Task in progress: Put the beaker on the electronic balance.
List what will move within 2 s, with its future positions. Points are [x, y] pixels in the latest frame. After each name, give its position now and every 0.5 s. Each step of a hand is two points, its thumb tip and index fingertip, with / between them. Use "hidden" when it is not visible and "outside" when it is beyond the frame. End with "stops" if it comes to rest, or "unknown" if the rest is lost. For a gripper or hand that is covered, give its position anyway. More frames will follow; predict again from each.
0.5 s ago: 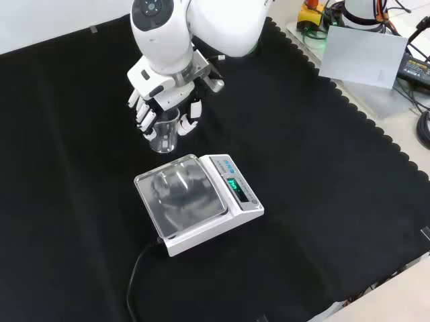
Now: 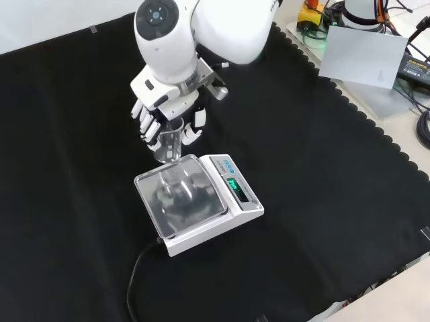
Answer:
clear glass beaker: [169, 140] [173, 150] [178, 162] [183, 172] [185, 174]
white five-fingered robot hand: [183, 140]/[156, 148] [188, 151]/[161, 159] [194, 161]/[165, 171] [199, 169]/[168, 181] [201, 171]/[167, 187]

